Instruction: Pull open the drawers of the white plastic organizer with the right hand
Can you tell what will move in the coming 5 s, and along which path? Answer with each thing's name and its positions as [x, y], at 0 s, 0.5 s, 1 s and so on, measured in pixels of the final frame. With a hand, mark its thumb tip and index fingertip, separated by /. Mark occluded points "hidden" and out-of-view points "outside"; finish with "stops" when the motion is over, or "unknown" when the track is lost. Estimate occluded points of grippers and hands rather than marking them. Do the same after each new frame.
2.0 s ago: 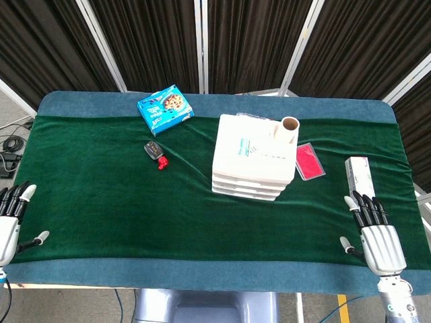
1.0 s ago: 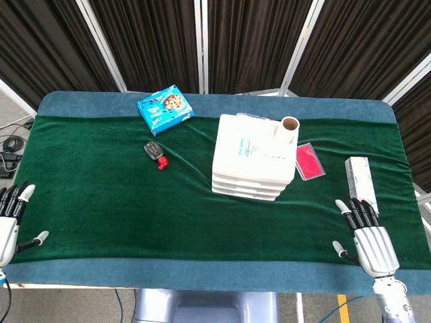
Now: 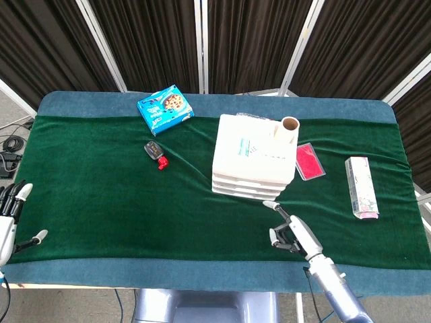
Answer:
white plastic organizer: [254, 157] [254, 157] [254, 157] [254, 157] [254, 157] [253, 157] [252, 159] [251, 161] [252, 164] [253, 165] [256, 167]
clear plastic drawer: [251, 160] [251, 160] [251, 160] [251, 160] [251, 160] [250, 160] [249, 163] [249, 167] [251, 171] [253, 173] [255, 176]
left robot hand: [46, 231]/[32, 184] [44, 230]/[27, 183] [42, 229]/[23, 182] [40, 229]/[21, 181] [40, 229]/[21, 181] [42, 229]/[24, 182] stops
right robot hand: [271, 229]/[264, 203] [255, 221]/[254, 189] [245, 217]/[246, 186] [238, 214]/[240, 183] [238, 210]/[240, 180] [234, 209]/[236, 180] [235, 210]/[236, 186] [237, 214]/[238, 191] [241, 218]/[241, 196] [245, 222]/[245, 201] [251, 226]/[249, 204]

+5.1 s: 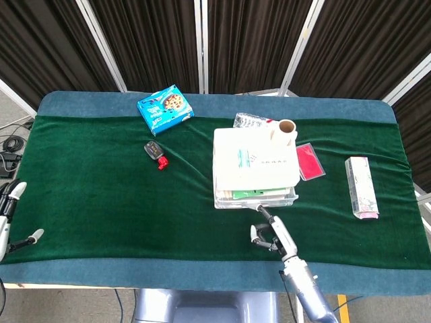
clear plastic drawer: [256, 177] [256, 178] [256, 178] [256, 178] [256, 178] [256, 178] [256, 178] [257, 183] [258, 192] [259, 196] [261, 202]
right robot hand: [253, 227]/[250, 205] [262, 223]/[257, 206] [277, 217]/[284, 187] [282, 215]/[277, 193] [281, 217]/[274, 196] [278, 218]/[271, 199] [271, 217]/[265, 199] [271, 218]/[263, 204] [275, 222]/[266, 213] [278, 227]/[269, 219] [281, 230]/[272, 223]

